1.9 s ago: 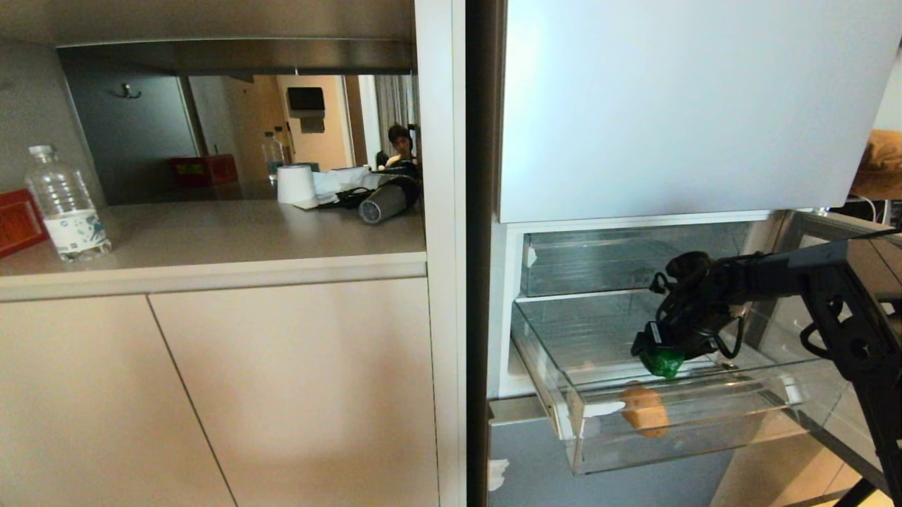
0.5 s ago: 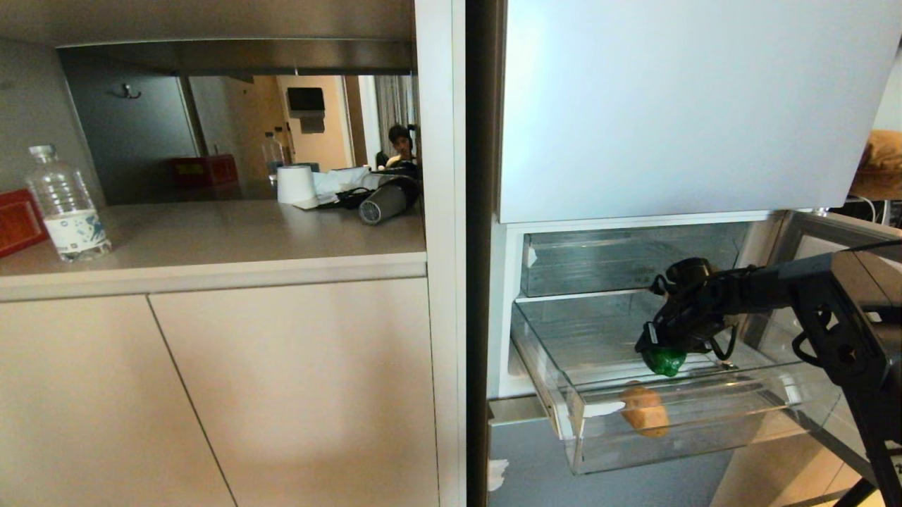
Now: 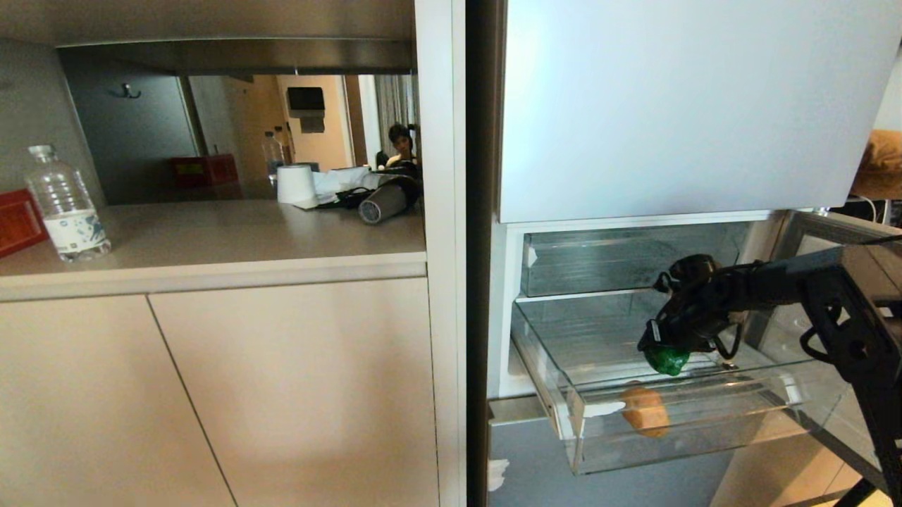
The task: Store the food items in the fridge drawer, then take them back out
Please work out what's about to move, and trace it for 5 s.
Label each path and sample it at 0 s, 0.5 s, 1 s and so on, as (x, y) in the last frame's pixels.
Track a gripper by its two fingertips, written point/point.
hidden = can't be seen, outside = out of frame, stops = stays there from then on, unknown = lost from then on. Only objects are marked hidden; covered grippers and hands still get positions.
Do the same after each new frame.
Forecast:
green bell pepper: (667, 353) (683, 356) (703, 355) (714, 349) (717, 345) (705, 338) (696, 332) (717, 328) (749, 335) (767, 359) (762, 364)
robot's right gripper: (646, 347)/(682, 351) (658, 351)/(698, 356) (675, 349)/(719, 355) (694, 353)/(742, 359) (699, 354)/(747, 359) (692, 342)/(738, 347) (676, 333)/(719, 338) (694, 328)/(740, 333) (724, 333)/(776, 339) (737, 360)/(788, 365) (732, 363)/(781, 367)

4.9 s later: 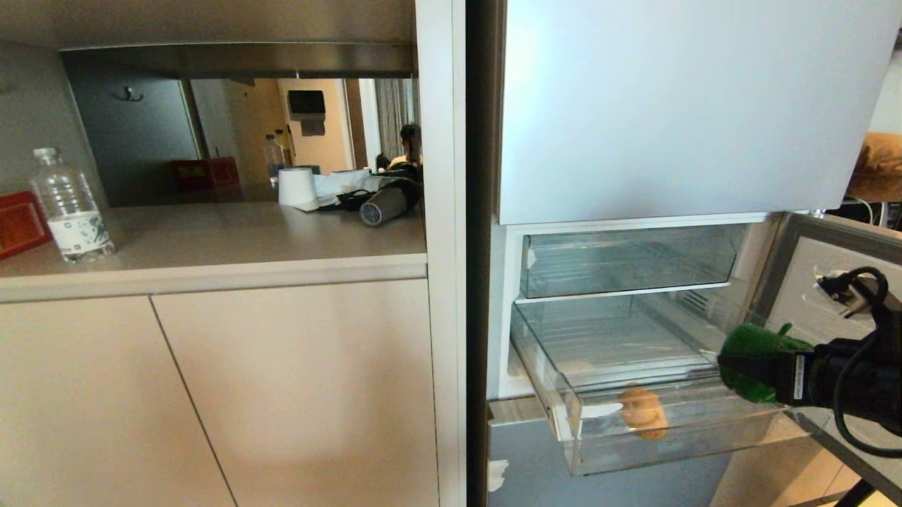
green bell pepper: (762, 363) (762, 369) (754, 370) (739, 373) (715, 371) (656, 323) (597, 275) (529, 222) (548, 199) (561, 197) (573, 198)
tan potato: (644, 410) (648, 411) (706, 432) (834, 484) hidden hidden hidden hidden hidden hidden hidden
robot's right gripper: (732, 360)/(780, 364) (730, 367)/(778, 369) (724, 368)/(772, 368) (707, 370)/(752, 367) (688, 379)/(731, 370) (678, 366)/(718, 354) (575, 287)/(617, 274) (506, 222)/(549, 215) (531, 196)/(572, 195) (551, 198)/(591, 196) (561, 199)/(601, 198)

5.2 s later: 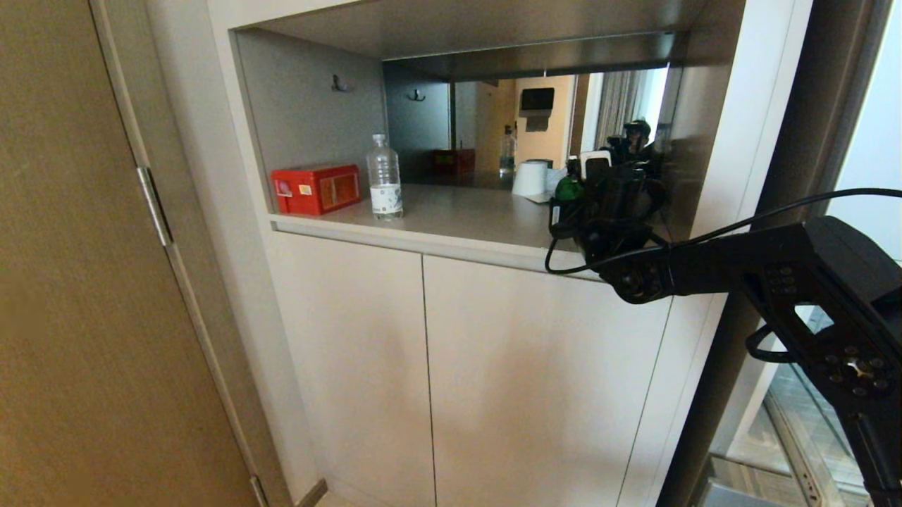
green bell pepper: (578, 199) (581, 197) (584, 196) (585, 198) (585, 204) (588, 213) (589, 220) (586, 228) stops
robot's right gripper: (562, 197)/(602, 196) (565, 196)/(605, 194) (566, 194)/(606, 194) (569, 192)/(608, 191) (568, 204)/(607, 202) (565, 212)/(611, 209) (568, 211)/(622, 207) (578, 204)/(640, 200) (581, 201)/(647, 195) (596, 267)/(670, 255) (693, 325)/(741, 322)

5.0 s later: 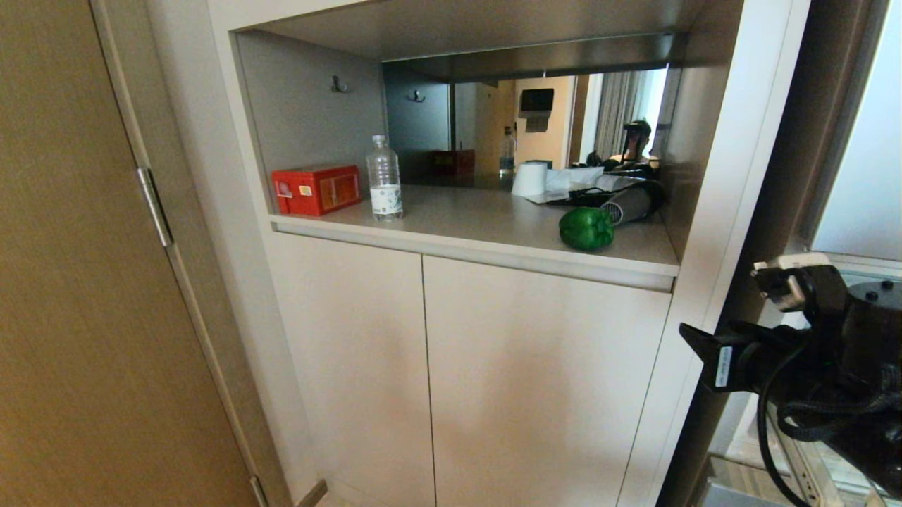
green bell pepper: (586, 228) (505, 229) (423, 230) (356, 231) (348, 232) stops
robot's right gripper: (693, 325)/(741, 322) (753, 339)/(755, 339) (760, 337)/(762, 337) (761, 340)/(763, 340) (735, 283)/(737, 283) (698, 332)/(700, 332) (679, 354)/(680, 354) (649, 366)/(671, 364) (627, 380)/(671, 375) (623, 388)/(675, 382) (622, 401)/(677, 396)

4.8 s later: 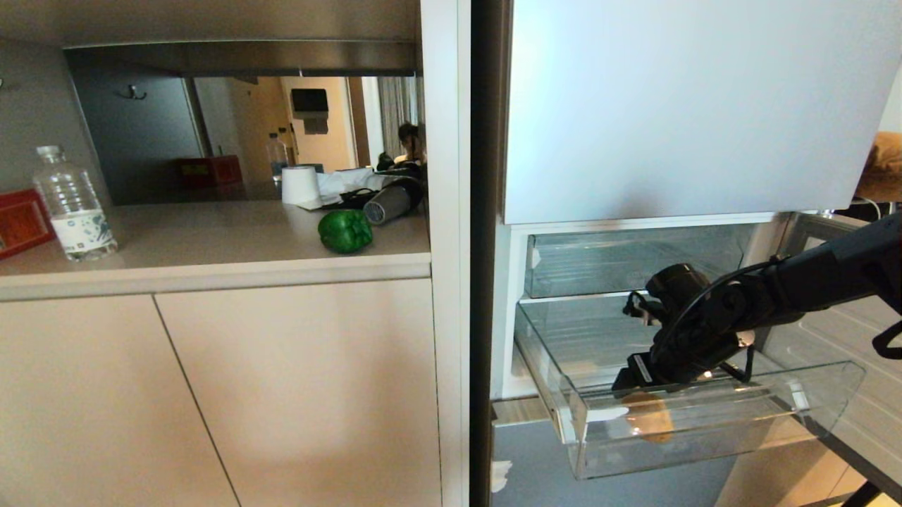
green bell pepper: (345, 232) (345, 232) (345, 232) (345, 232) (347, 243) (350, 261) (352, 278) stops
tan potato: (648, 413) (648, 413) (648, 413) (648, 413) (646, 422) (640, 436) (636, 448) stops
robot's right gripper: (622, 398)/(676, 393) (619, 389)/(674, 384) (615, 371)/(671, 366) (625, 382)/(683, 376) (621, 376)/(678, 370) (622, 380)/(679, 374) (621, 393)/(677, 387) (619, 415)/(674, 408) (619, 432)/(673, 426) (617, 442)/(670, 435) (613, 425)/(666, 418)

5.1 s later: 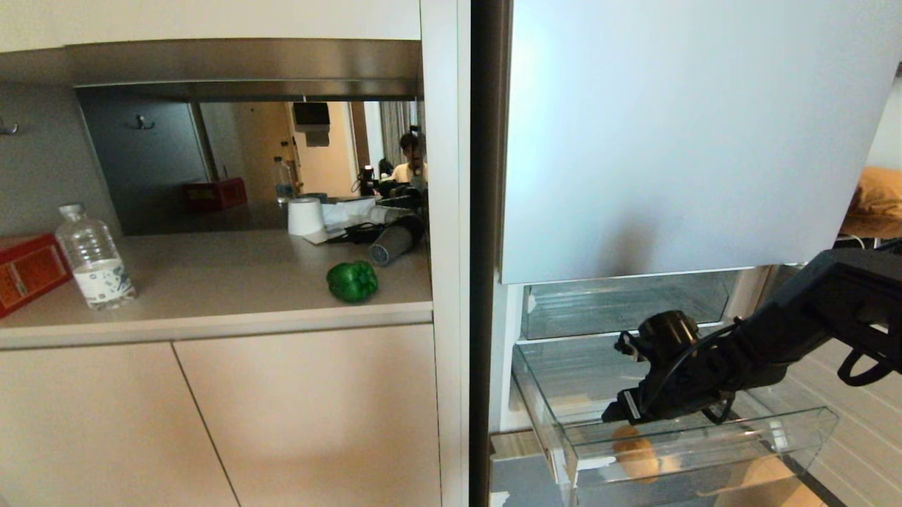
robot's right gripper: (612, 420)/(664, 412) (614, 417)/(666, 406) (629, 422)/(683, 414) (631, 425)/(684, 417) (621, 429)/(671, 421) (621, 442)/(671, 435) (619, 442)/(668, 436) (627, 449)/(677, 444) (627, 451)/(676, 445) (624, 449)/(671, 442) (631, 452)/(678, 445)

